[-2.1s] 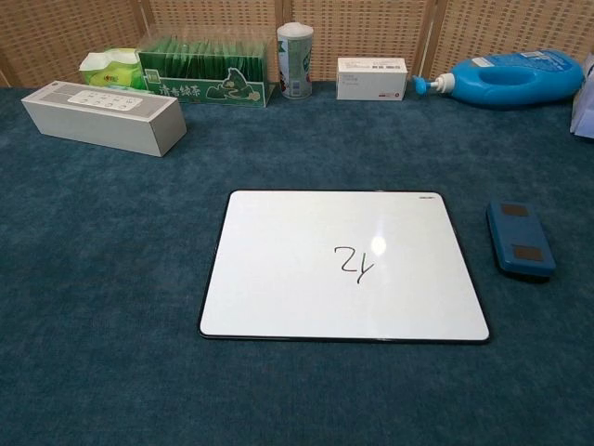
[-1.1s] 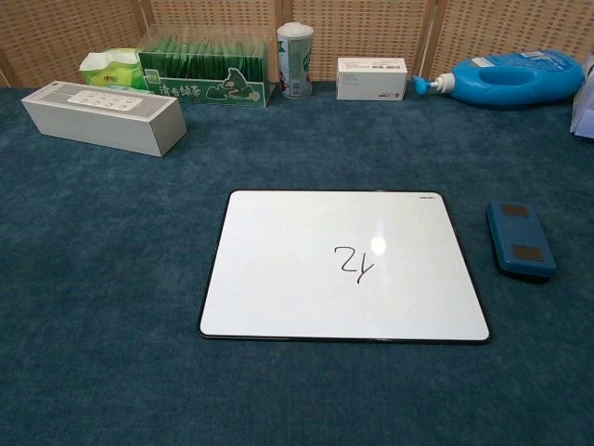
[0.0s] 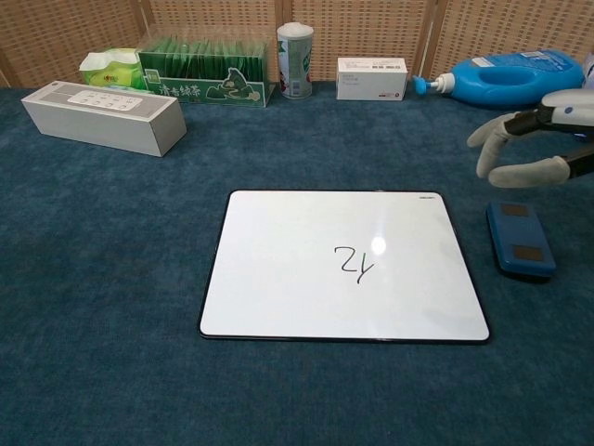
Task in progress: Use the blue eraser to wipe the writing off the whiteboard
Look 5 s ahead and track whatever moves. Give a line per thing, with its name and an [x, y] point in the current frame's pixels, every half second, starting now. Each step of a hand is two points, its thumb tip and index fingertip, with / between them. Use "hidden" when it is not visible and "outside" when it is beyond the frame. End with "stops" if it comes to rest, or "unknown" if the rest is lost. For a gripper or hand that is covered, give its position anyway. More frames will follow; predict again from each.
blue eraser: [521, 240] [521, 240] [521, 240] [523, 241] [534, 243] [548, 237] [543, 237] stops
silver robot hand: [492, 177]/[482, 175] [445, 175]/[450, 176] [450, 182]/[467, 199] [471, 196]/[490, 212] [494, 197]/[515, 211] [522, 190]/[542, 198] [517, 201]/[504, 172] [557, 247]/[514, 185] [559, 251]/[518, 200] [558, 255]/[520, 207] [559, 257]/[523, 213]

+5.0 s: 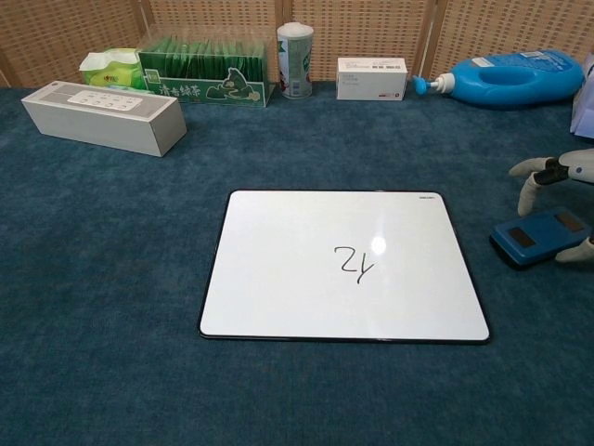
blue eraser: [541, 237] [543, 240] [524, 222] [458, 217] [386, 225] [350, 243] [338, 257] [359, 256] [357, 243] [338, 245] [357, 247]
black-framed whiteboard: [341, 265] [341, 265] [341, 265] [341, 265] [341, 265] [341, 265] [341, 265] [341, 265] [341, 265] [340, 265] [358, 265]
silver robot hand: [559, 257]/[523, 213] [557, 260]/[528, 218] [539, 243]/[512, 200] [472, 241]/[448, 190] [401, 250]/[376, 196] [364, 266]/[340, 217] [351, 280]/[328, 233] [369, 280]/[347, 233] [368, 266]/[346, 221] [346, 269]/[326, 224] [364, 271]/[346, 226]

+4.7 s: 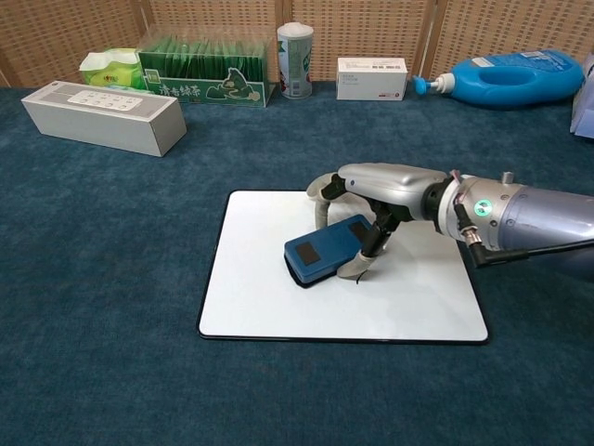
blue eraser: [333, 249] [373, 246] [372, 243] [371, 243] [411, 237] [415, 237] [394, 246] [417, 243] [414, 245] [375, 253] [371, 245]
black-framed whiteboard: [340, 266] [369, 264] [371, 264] [372, 264] [372, 264] [372, 264] [372, 264] [372, 264] [364, 264] [353, 263] [349, 263]
silver robot hand: [340, 273]/[321, 229] [381, 270]/[362, 225] [380, 267]/[360, 221] [381, 268]/[358, 222] [420, 262]/[397, 216] [423, 261]/[401, 215] [402, 270]/[381, 224] [425, 268]/[405, 222] [424, 270]/[402, 224] [384, 278]/[363, 231] [379, 269]/[359, 223]

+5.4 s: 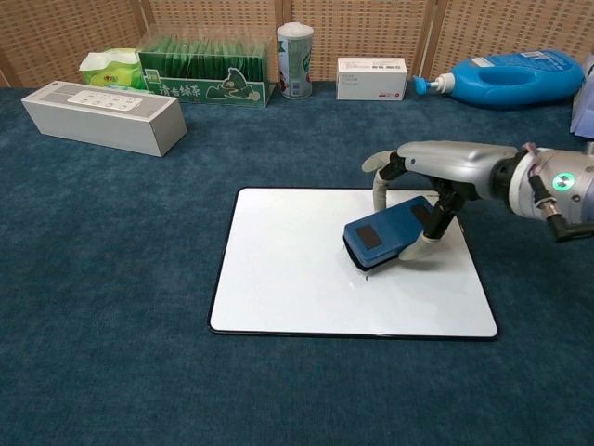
blue eraser: [393, 232] [390, 258] [390, 258] [390, 258] [389, 261] [388, 261] [387, 261] [374, 253] [347, 245] [326, 244] [355, 241]
silver robot hand: [402, 256]/[380, 211] [394, 245]/[368, 168] [442, 257]/[397, 190] [450, 277]/[407, 219] [434, 282]/[400, 231] [423, 279]/[394, 233] [423, 275]/[395, 232] [411, 269]/[387, 224] [382, 263]/[361, 217] [359, 261]/[341, 217] [386, 259]/[369, 216]

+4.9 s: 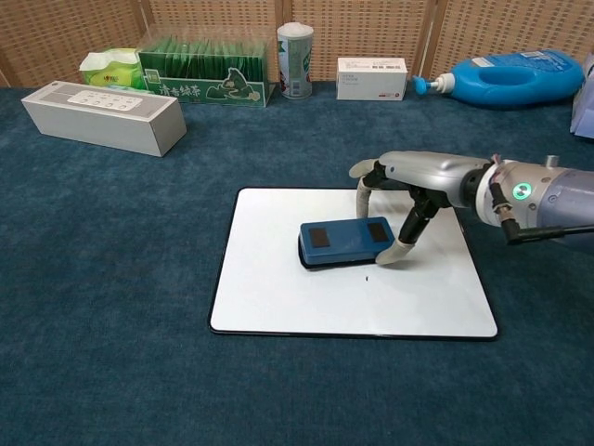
blue eraser: [347, 242] [372, 238] [364, 252] [368, 264] [402, 244] [375, 256] [371, 277] [400, 256] [405, 234] [378, 250] [363, 264]
silver robot hand: [379, 260]/[362, 217] [405, 255]/[385, 211] [399, 269]/[378, 223] [403, 280]/[380, 234] [437, 259]/[414, 215] [410, 273]/[388, 226] [408, 294]/[382, 247] [437, 273]/[410, 226] [440, 249]/[415, 203] [415, 266]/[390, 219] [400, 276]/[369, 223]

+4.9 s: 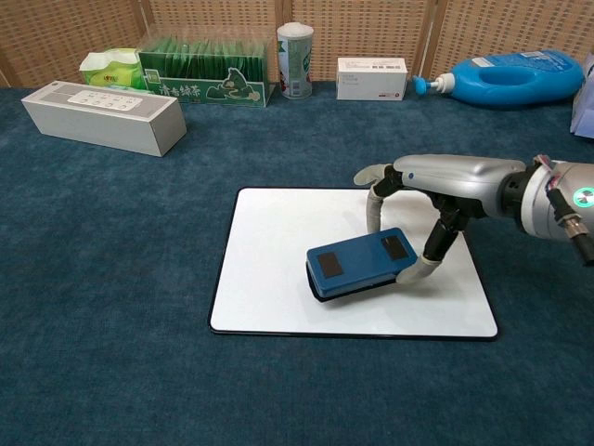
blue eraser: [362, 264] [368, 264] [368, 264] [368, 264] [366, 267] [355, 272] [379, 259] [388, 244] [374, 266] [396, 254] [432, 228]
silver robot hand: [398, 279]/[373, 231] [407, 269]/[357, 199] [401, 272]/[354, 216] [380, 290]/[340, 239] [373, 287]/[345, 243] [361, 293]/[334, 248] [384, 281]/[359, 237] [395, 267]/[369, 222] [381, 289]/[355, 243] [401, 276]/[377, 232] [438, 248]/[414, 205]

